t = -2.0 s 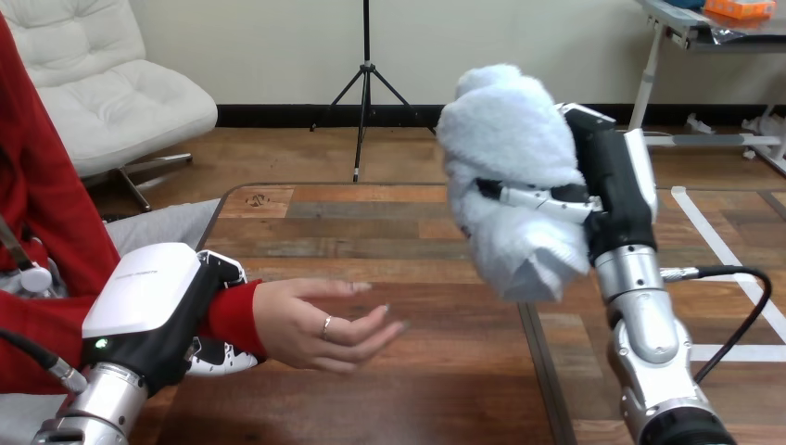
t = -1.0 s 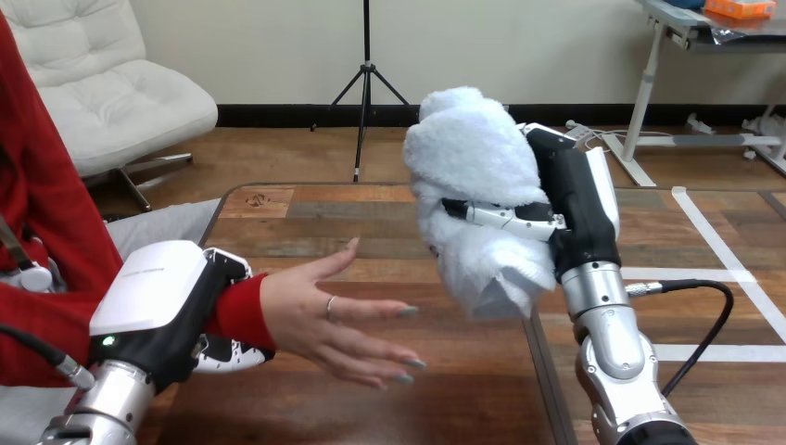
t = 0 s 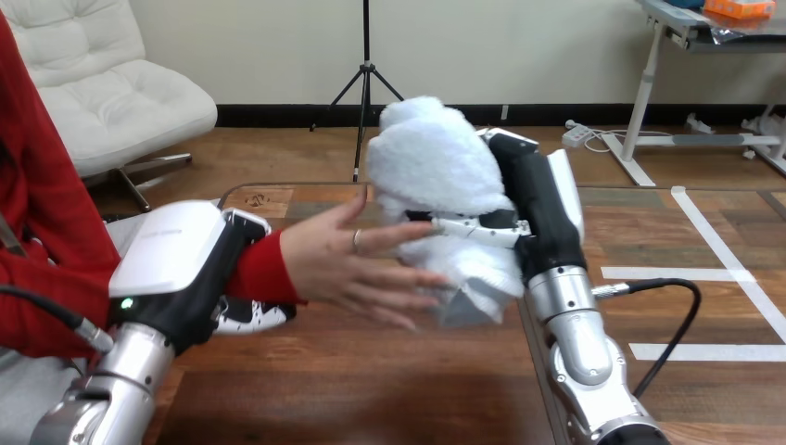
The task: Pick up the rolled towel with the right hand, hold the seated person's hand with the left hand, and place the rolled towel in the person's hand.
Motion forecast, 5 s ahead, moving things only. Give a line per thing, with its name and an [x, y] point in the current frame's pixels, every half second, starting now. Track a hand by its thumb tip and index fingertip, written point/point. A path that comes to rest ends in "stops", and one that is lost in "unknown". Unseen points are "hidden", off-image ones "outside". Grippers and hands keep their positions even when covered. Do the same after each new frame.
white rolled towel: [443, 213] [431, 208] [429, 211] [421, 217] [418, 220] [418, 221] [416, 221] [416, 222] [418, 225] [420, 229] [424, 231]
left robot hand: [295, 312]/[270, 234] [302, 295]/[279, 216] [304, 296]/[279, 216] [303, 295]/[278, 215] [305, 295]/[280, 216] [309, 296]/[285, 216] [309, 297]/[286, 216] [310, 299]/[287, 218] [310, 302]/[289, 219] [314, 303]/[295, 217] [324, 297]/[305, 210]
right robot hand: [407, 215]/[443, 139] [400, 220]/[434, 135] [397, 224]/[430, 138] [388, 230]/[421, 143] [384, 234]/[418, 145] [384, 236]/[418, 145] [382, 236]/[416, 145] [382, 234]/[416, 146] [387, 231]/[418, 150] [405, 221]/[426, 156] [440, 197]/[438, 160]
person's hand: [366, 188]/[438, 227] [360, 179]/[456, 202] [360, 179]/[455, 196] [356, 181]/[451, 197] [354, 182]/[442, 197] [352, 183]/[432, 193] [351, 184]/[429, 189] [352, 184]/[428, 187] [352, 185]/[427, 186] [354, 186]/[425, 182] [357, 186]/[424, 169]

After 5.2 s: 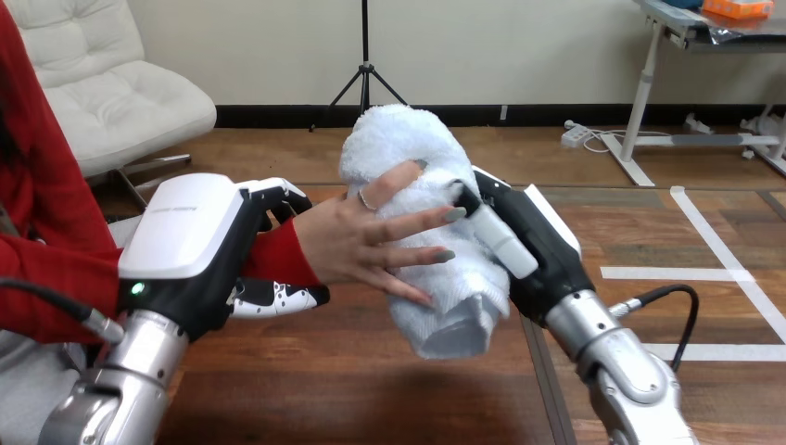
white rolled towel: [425, 231] [419, 226] [410, 244] [390, 273] [350, 287] [319, 287] [314, 288] [313, 288] [313, 288] [308, 287] [302, 285]
left robot hand: [328, 294]/[309, 207] [339, 305]/[302, 205] [347, 309]/[301, 210] [350, 302]/[303, 210] [338, 299]/[294, 205] [313, 304]/[269, 196] [284, 311]/[244, 188] [281, 333]/[252, 215] [278, 339]/[267, 235] [291, 347]/[290, 249] [309, 357]/[314, 262]
right robot hand: [454, 188]/[443, 161] [497, 183]/[447, 154] [524, 183]/[465, 155] [545, 183]/[476, 157] [567, 197]/[488, 165] [595, 223]/[505, 183] [620, 256]/[523, 210] [632, 287]/[529, 232] [628, 305]/[522, 246] [625, 309]/[519, 249] [623, 310]/[517, 250]
person's hand: [359, 186]/[424, 163] [352, 183]/[416, 165] [347, 205]/[406, 187] [326, 232]/[382, 215] [290, 241]/[336, 230] [262, 239]/[301, 234] [254, 240]/[298, 234] [258, 235]/[298, 232] [264, 223]/[292, 218] [272, 232]/[299, 231] [281, 246]/[311, 251]

